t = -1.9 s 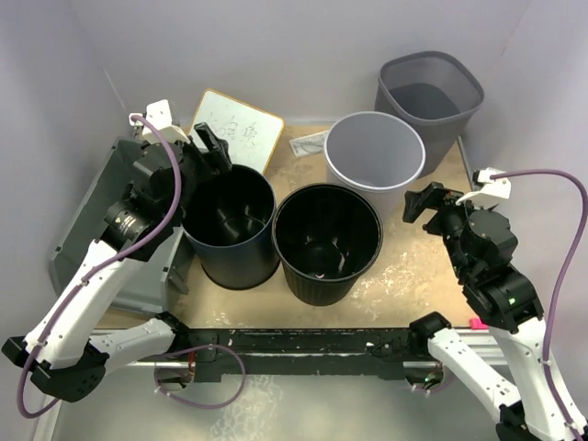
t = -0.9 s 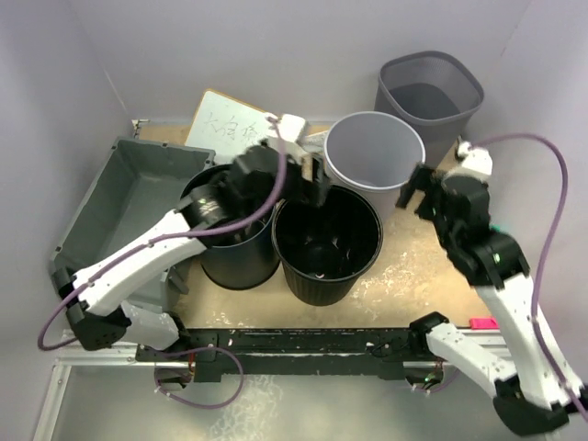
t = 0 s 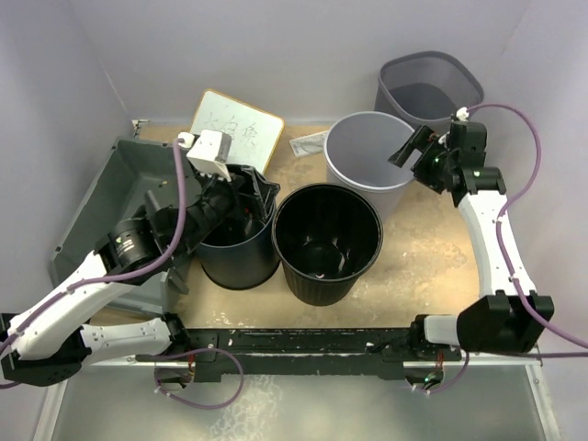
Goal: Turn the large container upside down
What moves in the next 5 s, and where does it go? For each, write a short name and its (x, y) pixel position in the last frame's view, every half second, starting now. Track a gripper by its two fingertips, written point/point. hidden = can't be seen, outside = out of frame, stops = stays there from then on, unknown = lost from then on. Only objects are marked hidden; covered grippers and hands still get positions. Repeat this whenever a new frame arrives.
gray square mesh bin: (423, 115) (423, 115) (423, 115) (423, 115) (430, 128) (421, 148) (416, 178) (416, 200) (418, 208) (414, 206) (411, 200)
light gray round bucket: (369, 169) (311, 154) (304, 153) stops
robot's left gripper: (244, 176)/(277, 184) (248, 179)/(280, 187) (243, 178)/(276, 184) (237, 178)/(271, 183) (233, 180)/(266, 185) (243, 184)/(276, 190) (253, 188)/(284, 196) (330, 158)/(361, 169) (335, 173)/(363, 188) (366, 167)/(394, 181) (388, 153)/(416, 165)
robot's right gripper: (392, 159)/(418, 176) (332, 150)/(350, 160) (375, 131)/(408, 136) (389, 100)/(420, 90) (398, 110)/(399, 110) (415, 128)/(416, 128) (440, 169)/(440, 169) (443, 209)/(443, 213) (445, 220)/(450, 239) (439, 219)/(440, 220) (433, 214)/(433, 214)

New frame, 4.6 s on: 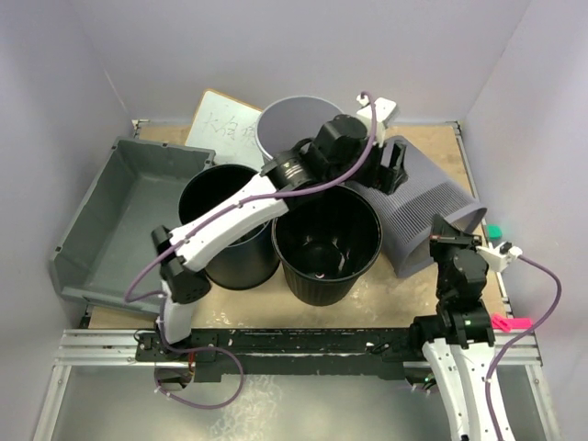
gray square mesh bin: (413, 204) (411, 199) (409, 194) (409, 184) stops
robot's left gripper: (377, 162)/(406, 176) (382, 144)/(410, 156) (377, 135)/(401, 143) (377, 131)/(400, 140) (376, 127)/(400, 136) (369, 109)/(394, 117) (364, 110)/(389, 118) (365, 118)/(389, 127) (364, 122)/(388, 130) (373, 126)/(393, 134) (378, 122)/(397, 129)
robot's right gripper: (436, 217)/(436, 218) (432, 214)/(432, 214) (434, 213)/(433, 213) (437, 209)/(437, 209) (437, 212)/(437, 212) (434, 211)/(434, 211) (435, 210)/(435, 210) (435, 209)/(434, 209) (435, 208)/(435, 208) (436, 208)/(436, 208) (436, 200)/(435, 201)

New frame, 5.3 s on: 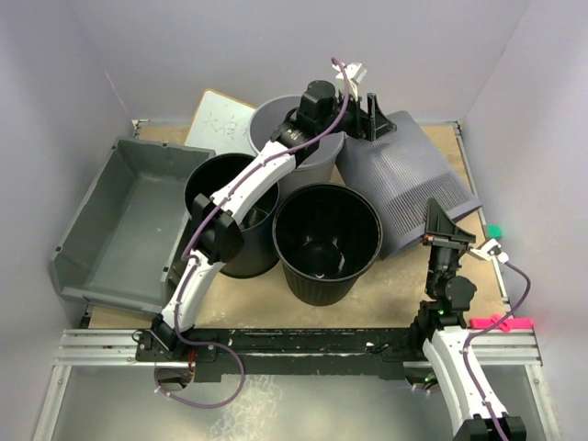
gray square mesh bin: (406, 184) (401, 176) (404, 171) (406, 169) (410, 172) (413, 174) (418, 167) (424, 158) (436, 145) (443, 138) (455, 124)
robot's left gripper: (380, 125)/(398, 131) (384, 114)/(402, 119) (398, 111)/(414, 118) (432, 136)/(445, 148) (439, 174)/(452, 184) (408, 172)/(427, 183) (349, 171)/(372, 184) (312, 179)/(339, 192) (305, 177)/(333, 189) (295, 181)/(323, 192) (290, 181)/(318, 192)
robot's right gripper: (429, 198)/(427, 200) (414, 203)/(412, 209) (411, 203)/(407, 216) (412, 204)/(406, 223) (409, 225)/(404, 248) (383, 234)/(392, 253) (377, 221)/(383, 242) (398, 181)/(400, 203) (397, 179)/(400, 202) (412, 164)/(415, 187) (430, 148)/(434, 174)

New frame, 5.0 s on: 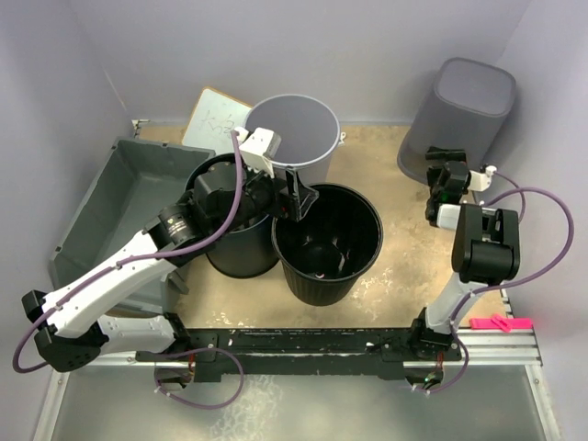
black ribbed bucket: (326, 243) (326, 243) (326, 243) (326, 243) (326, 243) (339, 245) (372, 240) (370, 239) (392, 241) stops
robot's left gripper: (288, 181)/(317, 192) (287, 181)/(315, 192) (286, 188)/(314, 200) (341, 242)/(367, 272) (355, 264)/(370, 282) (384, 267)/(385, 269) (378, 224)/(380, 225) (353, 216)/(354, 217) (344, 228)/(365, 233) (342, 223)/(356, 227) (344, 226)/(351, 228)
robot's right gripper: (434, 148)/(438, 174) (447, 163)/(450, 190) (431, 168)/(440, 193) (424, 208)/(441, 234) (439, 226)/(458, 256) (461, 196)/(480, 231) (477, 204)/(495, 241) (438, 209)/(465, 234) (427, 212)/(458, 229) (423, 205)/(453, 221) (428, 206)/(459, 224)

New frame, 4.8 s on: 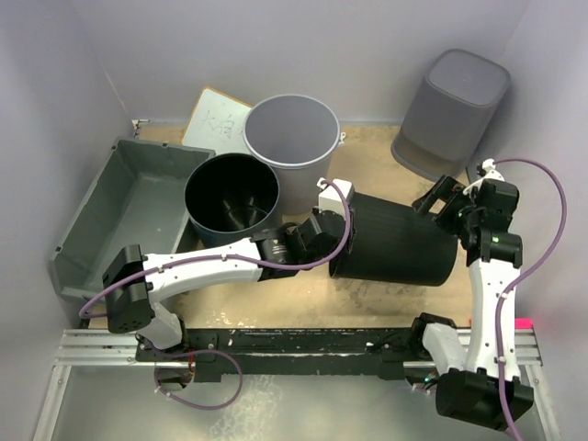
black ribbed bucket: (391, 239) (389, 233) (383, 217) (373, 200) (370, 203) (380, 193) (399, 181) (406, 175) (406, 175) (410, 182) (415, 194)
robot's left gripper: (344, 227)/(353, 229) (342, 225)/(349, 227) (334, 218)/(341, 219) (341, 242)/(347, 244) (344, 215)/(358, 221) (341, 180)/(360, 187) (354, 179)/(374, 190) (334, 266)/(352, 283) (311, 262)/(335, 277) (298, 255)/(324, 267) (305, 260)/(330, 273)
robot's right gripper: (417, 203)/(445, 220) (437, 222)/(466, 243) (421, 203)/(448, 221) (399, 197)/(419, 210) (413, 206)/(437, 225) (412, 219)/(436, 240) (411, 224)/(435, 240) (425, 169)/(451, 182) (384, 116)/(416, 125) (367, 124)/(400, 128) (386, 157)/(421, 163)

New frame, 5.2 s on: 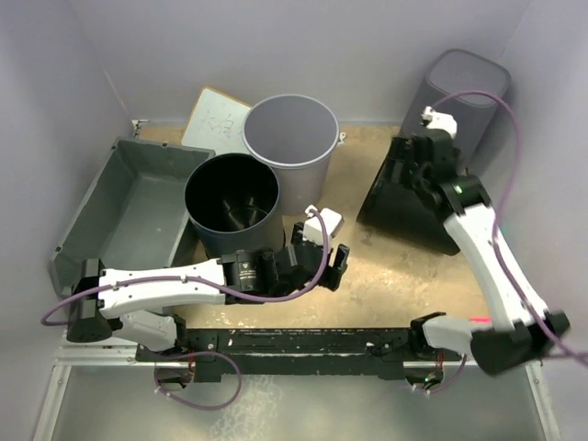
black ribbed bucket: (415, 199) (415, 206) (416, 209) (418, 209) (415, 208) (410, 207) (405, 204) (405, 199) (411, 189) (416, 188) (375, 163)
robot's left gripper: (320, 250)/(345, 264) (353, 180)/(381, 190) (369, 193)/(386, 201) (369, 201)/(375, 204) (357, 205)/(363, 208) (359, 174)/(380, 183) (371, 175)/(379, 178) (364, 168)/(368, 170) (353, 178)/(356, 179) (375, 218)/(382, 221) (383, 213)/(391, 217)
robot's right gripper: (393, 169)/(430, 176) (442, 213)/(480, 232) (430, 197)/(467, 215) (460, 202)/(481, 230) (454, 198)/(473, 225) (449, 202)/(468, 228) (444, 203)/(462, 228) (444, 193)/(461, 214) (439, 166)/(459, 181) (421, 173)/(441, 185) (425, 167)/(452, 177)

